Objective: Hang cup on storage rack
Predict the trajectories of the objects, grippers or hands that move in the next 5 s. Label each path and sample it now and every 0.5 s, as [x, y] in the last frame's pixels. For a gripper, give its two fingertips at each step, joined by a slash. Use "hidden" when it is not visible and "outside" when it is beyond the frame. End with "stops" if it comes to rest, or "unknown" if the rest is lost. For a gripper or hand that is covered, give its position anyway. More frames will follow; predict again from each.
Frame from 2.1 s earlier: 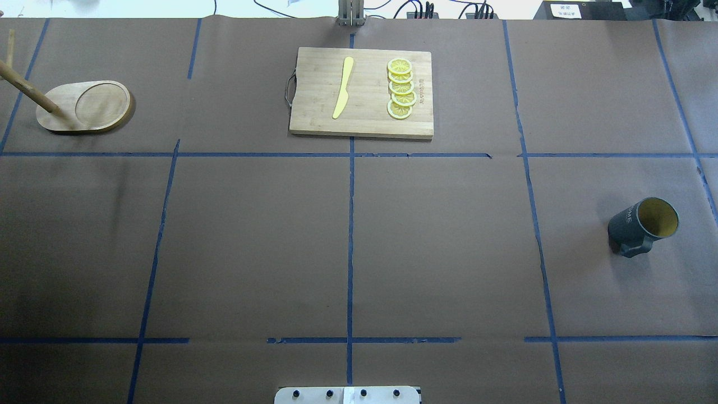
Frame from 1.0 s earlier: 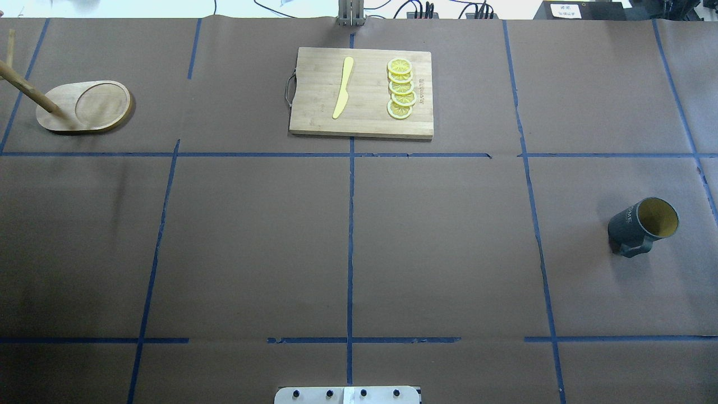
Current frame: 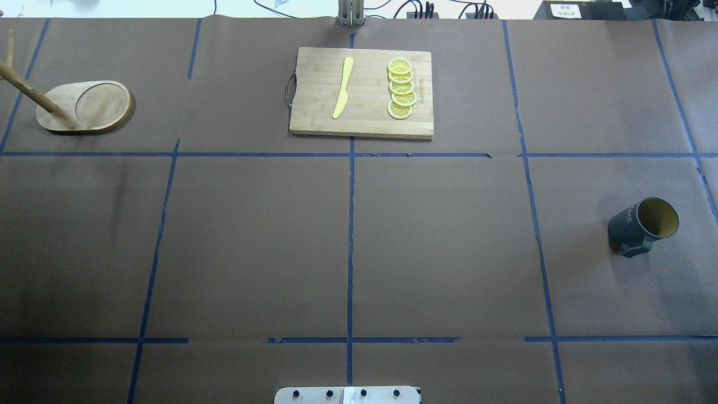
dark teal cup: [643, 226] [643, 226] [643, 226] [643, 226] [641, 225] [621, 206] [557, 178] [439, 188] [369, 201] [341, 200] [332, 196]
robot's right gripper: outside [677, 204]/outside [651, 208]/[693, 212] [643, 221]/[682, 224] [653, 226]/[660, 227] [653, 213]/[655, 214] [581, 185]/[583, 186] [451, 199]/[453, 200] [378, 212]/[380, 213] [351, 205]/[353, 206] [342, 203]/[352, 208]

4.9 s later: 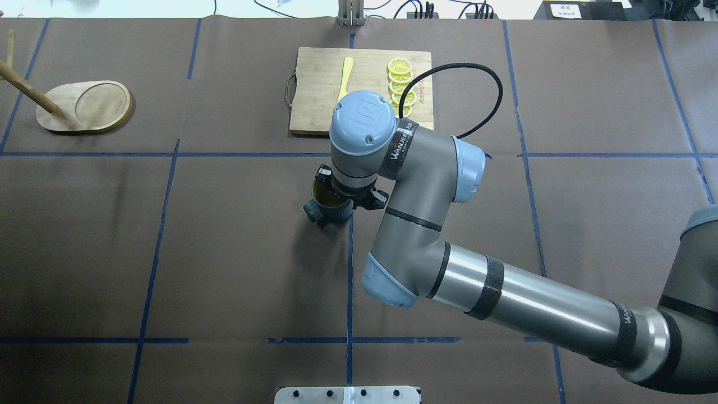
dark teal cup: [332, 196] [332, 196] [332, 196] [332, 196] [332, 196] [332, 196] [332, 196] [332, 196] [333, 195] [324, 177] [282, 116]
robot's left gripper: outside outside outside [85, 155]/[107, 182] [192, 162]/[210, 194] [262, 184]/[280, 215] [296, 211]/[315, 243] [300, 205]/[320, 236] [303, 208]/[320, 231] [313, 210]/[319, 216] [286, 157]/[292, 162]
robot's right gripper: [344, 204]/[350, 207] [332, 181]/[369, 200] [395, 150]/[439, 170] [499, 117]/[545, 127] [620, 112]/[662, 110] [687, 109]/outside [693, 110]/outside [693, 109]/outside [693, 109]/outside [693, 110]/outside [708, 110]/outside

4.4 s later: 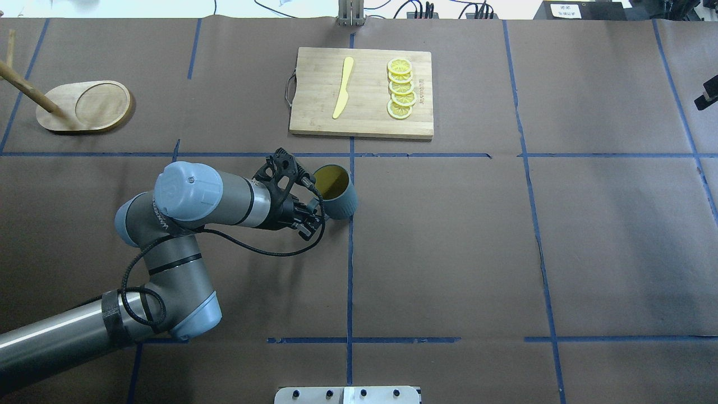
dark teal cup: [334, 192] [293, 131] [251, 70] [199, 22] hidden hidden hidden hidden hidden [18, 14] [13, 24]
robot's left gripper: [313, 214]/[319, 221] [297, 174]/[303, 179] [248, 107]/[256, 107] [199, 50]/[205, 43] outside outside outside outside outside [11, 14]/outside [10, 26]/outside
robot's right gripper: [693, 110]/outside [703, 109]/outside outside outside outside outside outside stops

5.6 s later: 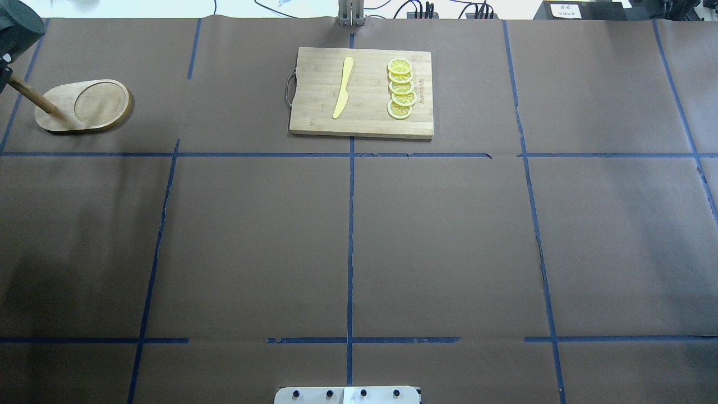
robot's left gripper: [14, 43]/outside [18, 57]/outside outside outside outside outside outside outside outside outside outside

